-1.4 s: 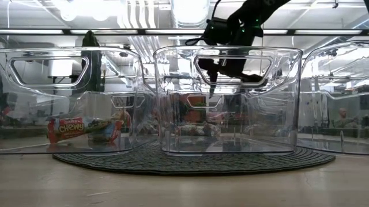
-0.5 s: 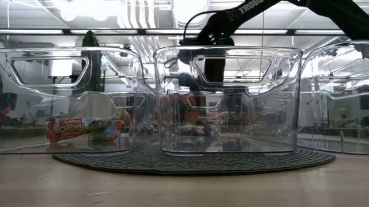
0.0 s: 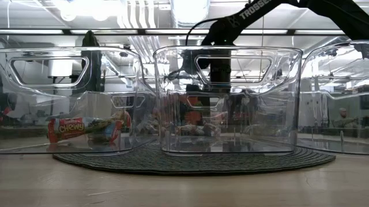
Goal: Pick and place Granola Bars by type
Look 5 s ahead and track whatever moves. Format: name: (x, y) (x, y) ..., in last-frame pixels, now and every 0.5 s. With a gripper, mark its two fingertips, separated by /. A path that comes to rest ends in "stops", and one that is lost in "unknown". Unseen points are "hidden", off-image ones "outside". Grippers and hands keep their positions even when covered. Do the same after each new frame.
granola bar in red-ended wrapper: (203, 129) (203, 129) (203, 129) (202, 127) (201, 120) (199, 113) (195, 74) (182, 32) (167, 17) (153, 22) (140, 26)
robot's right gripper: (210, 123)/(226, 124) (209, 129)/(225, 130) (207, 133)/(224, 134) (208, 137)/(222, 137) (213, 137)/(216, 137) (211, 124)/(214, 124) (203, 82)/(205, 83) (179, 33)/(180, 35) (163, 1)/(164, 4) outside/(153, 0) (130, 25)/(131, 29)

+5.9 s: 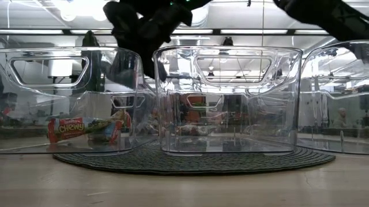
granola bar in red-ended wrapper: (122, 75) (115, 105) (110, 117) stops
robot's left gripper: outside outside outside outside outside outside outside outside (183, 39)/(189, 31) (195, 69)/(201, 63) (188, 89)/(197, 85)
robot's right gripper: (113, 77)/(115, 79) (116, 88)/(118, 90) (113, 77)/(123, 87) (124, 38)/(127, 43) outside outside outside outside outside (263, 0)/(263, 0) (264, 0)/(264, 0)

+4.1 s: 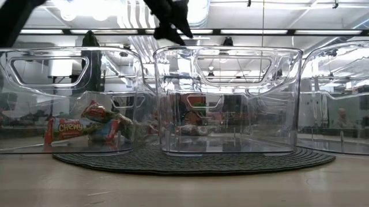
granola bar in blue wrapper: (191, 130) (191, 130) (191, 130) (191, 130) (191, 130) (191, 130) (190, 130) (190, 130) (189, 121) (187, 95) (177, 55)
robot's left gripper: (185, 46)/(191, 39) (195, 75)/(202, 68) (187, 91)/(196, 87) (184, 109)/(193, 107) (183, 120)/(193, 119) (181, 129)/(191, 129) (182, 128)/(189, 128) (184, 128)/(188, 128) (188, 121)/(190, 121) (190, 93)/(192, 92) (181, 53)/(182, 51)
robot's right gripper: outside (263, 1)/(263, 1) stops

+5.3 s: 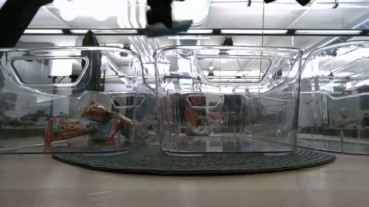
granola bar in blue wrapper: (168, 28) (145, 44) (122, 60) (102, 90) (83, 128) (80, 136) stops
robot's left gripper: (167, 29)/(168, 27) (141, 5)/(139, 1) (106, 52)/(103, 49) (112, 79)/(108, 77) (115, 80)/(107, 75) (112, 81)/(103, 75) (124, 59)/(124, 59) (161, 12)/(160, 12) outside (142, 3)/(142, 3) (128, 5)/(128, 5)
robot's right gripper: (264, 2)/(264, 2) (264, 1)/(264, 1) (264, 1)/(264, 1) (264, 1)/(264, 1) (264, 1)/(264, 1) (264, 1)/(264, 1) (264, 1)/(264, 1) (264, 1)/(264, 1) (264, 1)/(264, 1) (264, 1)/(264, 1) (247, 15)/(247, 15)

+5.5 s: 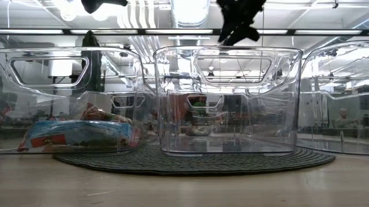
granola bar in red-ended wrapper: (199, 131) (199, 131) (199, 131) (199, 131) (199, 131) (199, 130) (200, 129) (200, 127) (197, 107) (190, 61) (161, 45)
robot's left gripper: (128, 4)/(128, 4) (127, 2)/(127, 2) outside outside outside outside outside outside outside outside outside
robot's right gripper: (219, 42)/(224, 47) (192, 66)/(206, 74) (194, 99)/(212, 104) (201, 115)/(220, 118) (198, 123)/(217, 127) (195, 132)/(211, 136) (198, 132)/(207, 135) (201, 133)/(203, 134) (201, 119)/(203, 120) (190, 61)/(191, 62) (152, 9)/(153, 11)

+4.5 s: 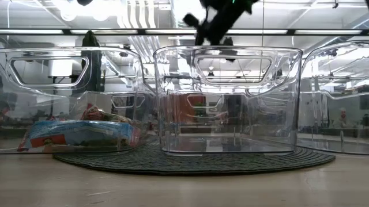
granola bar in red-ended wrapper: (190, 61) (161, 45) (133, 30) (108, 54) (95, 95) (98, 116) stops
robot's right gripper: (190, 61)/(191, 62) (152, 9)/(153, 11) (124, 27)/(126, 30) (97, 44)/(100, 49) (94, 27)/(103, 43) (104, 16)/(113, 32) (170, 20)/(178, 29) (230, 18)/(239, 24) (265, 44)/(274, 47) (276, 69)/(289, 70) (271, 74)/(288, 76)

